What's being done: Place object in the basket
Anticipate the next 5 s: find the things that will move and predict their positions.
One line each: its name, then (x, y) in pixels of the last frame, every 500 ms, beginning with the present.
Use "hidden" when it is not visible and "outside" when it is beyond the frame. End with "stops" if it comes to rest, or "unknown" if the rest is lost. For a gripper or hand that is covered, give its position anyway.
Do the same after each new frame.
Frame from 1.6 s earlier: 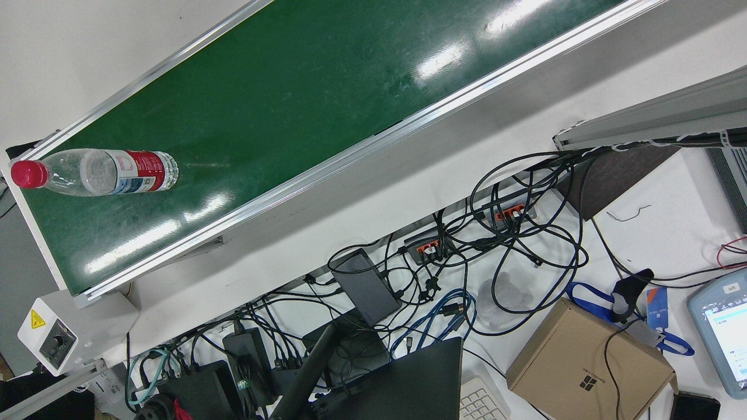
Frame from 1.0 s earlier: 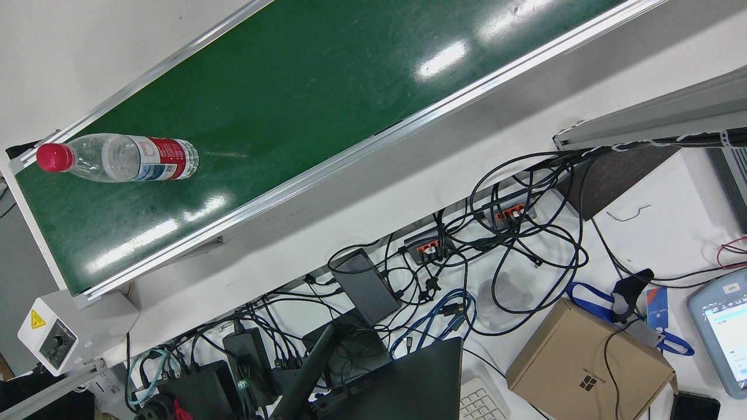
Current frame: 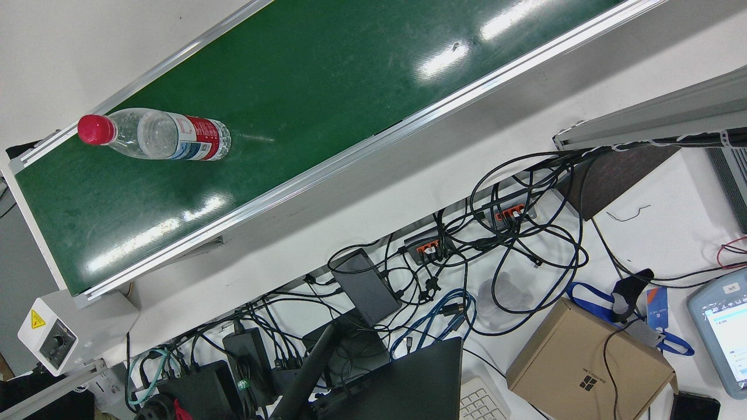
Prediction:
clear bottle with red cap: (159, 134) (179, 122) (199, 111) (219, 99) (241, 84) (263, 69) (286, 54) (310, 39) (336, 26) (362, 13) (390, 4)

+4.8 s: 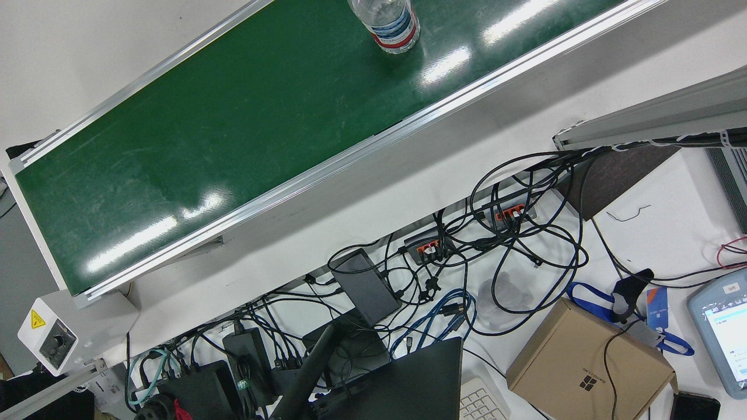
clear bottle with red cap: (381, 5) (409, 3) (438, 0) hidden hidden hidden hidden hidden hidden hidden hidden

